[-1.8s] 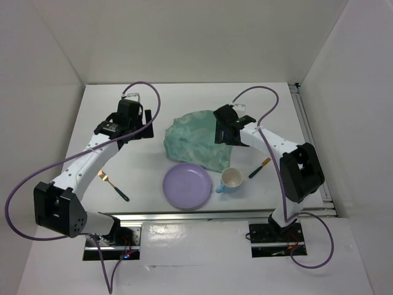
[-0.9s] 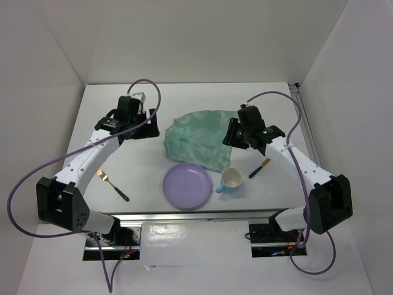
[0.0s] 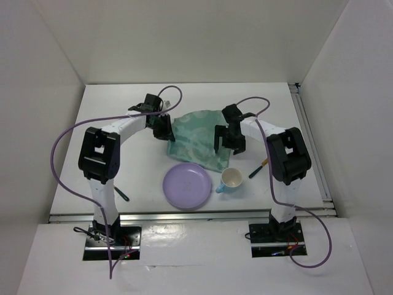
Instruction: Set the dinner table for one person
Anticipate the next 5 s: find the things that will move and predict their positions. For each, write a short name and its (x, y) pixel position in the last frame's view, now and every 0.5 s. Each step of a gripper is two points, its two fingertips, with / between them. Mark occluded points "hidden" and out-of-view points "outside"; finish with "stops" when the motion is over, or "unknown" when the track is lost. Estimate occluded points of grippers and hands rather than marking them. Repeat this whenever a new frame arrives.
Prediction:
green patterned placemat: (200, 140) (198, 129) (203, 122) (206, 120) (205, 119) (204, 117) (207, 112) (214, 113) (216, 117) (216, 117) (212, 113)
robot's left gripper: (173, 140)/(175, 140) (178, 125)/(178, 125) (171, 116)/(185, 112) (158, 122)/(172, 118) (166, 126)/(176, 120) (177, 126)/(177, 126) (171, 87)/(171, 87) (153, 106)/(158, 104) (150, 132)/(160, 124) (156, 121)/(165, 112) (166, 116)/(166, 116)
robot's right gripper: (216, 152)/(233, 154) (220, 145)/(220, 145) (224, 120)/(240, 125) (232, 134)/(244, 144) (225, 136)/(233, 146) (225, 138)/(225, 138) (227, 91)/(227, 91) (250, 124)/(250, 124) (249, 131)/(249, 131) stops

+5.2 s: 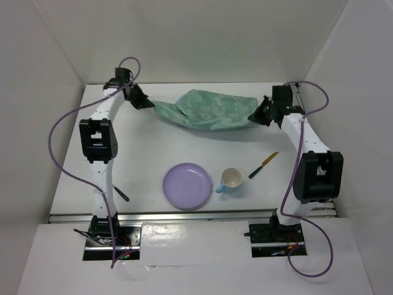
green patterned placemat: (209, 111) (188, 100) (183, 119) (187, 125) (190, 129) (190, 129) (190, 129) (190, 129) (190, 128) (190, 126) (189, 123)
robot's left gripper: (153, 105)/(153, 105) (102, 60)/(102, 60) (92, 79)/(92, 79) (121, 80)/(121, 80) (125, 107)/(132, 101) (119, 160)/(128, 152) (126, 162)/(131, 158) (127, 152)/(127, 152) (128, 147)/(128, 147) (127, 140)/(127, 140) (125, 90)/(125, 90)
robot's right gripper: (250, 118)/(250, 118) (253, 77)/(253, 77) (262, 82)/(262, 82) (246, 78)/(246, 78) (244, 98)/(255, 105) (247, 146)/(257, 152) (246, 151)/(257, 159) (245, 153)/(254, 160) (242, 159)/(250, 166) (245, 157)/(245, 157) (251, 82)/(251, 82)

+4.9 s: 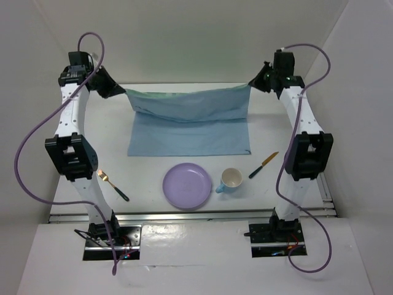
green patterned placemat: (189, 122) (190, 124) (190, 125) (190, 125) (190, 125) (191, 126) (191, 126) (190, 125) (186, 116) (185, 109) (189, 108)
robot's left gripper: (124, 91)/(124, 91) (135, 136)/(135, 136) (134, 146)/(134, 146) (127, 140)/(127, 140) (124, 156)/(131, 150) (123, 161)/(132, 153) (127, 155)/(133, 150) (130, 151)/(130, 151) (118, 108)/(118, 108) (109, 96)/(109, 96) (94, 75)/(94, 75)
robot's right gripper: (251, 84)/(251, 84) (250, 141)/(250, 141) (250, 144)/(250, 144) (252, 144)/(252, 144) (250, 147)/(253, 149) (245, 146)/(258, 154) (241, 148)/(251, 156) (243, 151)/(243, 151) (248, 116)/(248, 116) (254, 102)/(254, 102) (272, 71)/(272, 71)

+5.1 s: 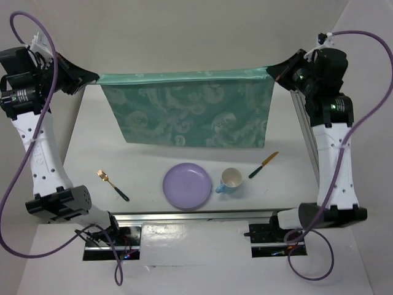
green patterned placemat: (189, 108) (187, 98) (186, 90) (189, 120) (190, 128) (190, 131) (190, 137) stops
light blue mug: (230, 181) (230, 181) (230, 181) (230, 181) (230, 181) (230, 181) (230, 181) (230, 181) (230, 181) (231, 180) (234, 169)
robot's left gripper: (96, 75)/(96, 75) (113, 72)/(113, 72) (116, 92)/(116, 92) (113, 134)/(122, 124) (144, 135)/(144, 135) (144, 148)/(144, 148) (142, 153)/(142, 153) (132, 152)/(138, 148) (122, 130)/(134, 124) (126, 132)/(138, 126) (127, 132)/(139, 126)
robot's right gripper: (270, 68)/(270, 68) (254, 58)/(254, 58) (253, 89)/(253, 89) (245, 132)/(259, 142) (233, 129)/(233, 129) (233, 145)/(233, 145) (236, 155)/(236, 155) (237, 145)/(240, 147) (239, 145)/(255, 152) (235, 173)/(249, 180) (242, 181)/(242, 181)

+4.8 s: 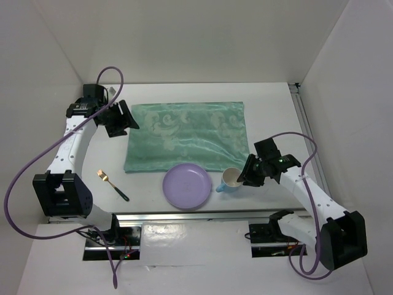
purple plate: (187, 186) (187, 186) (187, 186) (187, 186) (187, 186) (187, 186) (189, 188) (191, 179) (194, 137) stops
light blue mug: (231, 180) (238, 152) (230, 116) (230, 108) stops
robot's left gripper: (127, 133)/(139, 127) (129, 124)/(141, 118) (148, 135)/(160, 131) (160, 148)/(172, 145) (163, 165)/(175, 163) (154, 180)/(170, 177) (158, 194)/(167, 192) (167, 192)/(167, 192) (170, 141)/(171, 140) stops
robot's right gripper: (238, 180)/(244, 183) (246, 156)/(248, 156) (236, 105)/(237, 105) (241, 106)/(242, 107) (239, 109)/(243, 110) (232, 94)/(249, 101) (245, 95)/(265, 104) (251, 116)/(270, 124) (252, 133)/(271, 141) (251, 152)/(268, 161) (248, 168)/(261, 177)

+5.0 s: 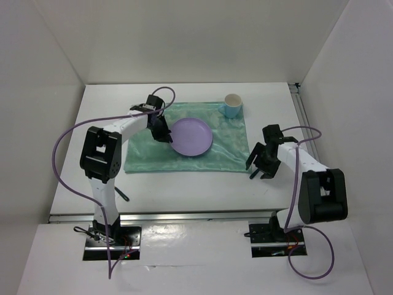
gold knife with dark handle: (263, 165) (263, 165) (263, 165) (265, 159) (240, 143) (232, 142) stops
gold fork with dark handle: (113, 186) (113, 186) (113, 186) (113, 186) (113, 186) (113, 186) (113, 186) (113, 186) (109, 183) (124, 156) (144, 135)
robot's left gripper: (170, 141)/(171, 141) (165, 146)/(177, 140) (159, 134)/(174, 129) (146, 128)/(161, 122) (129, 165)/(143, 157) (121, 166)/(134, 158) (116, 186)/(130, 175) (117, 199)/(127, 187) (121, 194)/(123, 191) (116, 149)/(120, 147) (149, 142)/(152, 141)
robot's right gripper: (248, 168)/(261, 177) (249, 170)/(258, 176) (253, 169)/(261, 175) (260, 170)/(260, 170) (241, 140)/(243, 140) (230, 152)/(232, 152) (224, 144)/(241, 146) (227, 137)/(244, 139) (230, 138)/(247, 140) (232, 138)/(249, 140) (237, 137)/(254, 140)

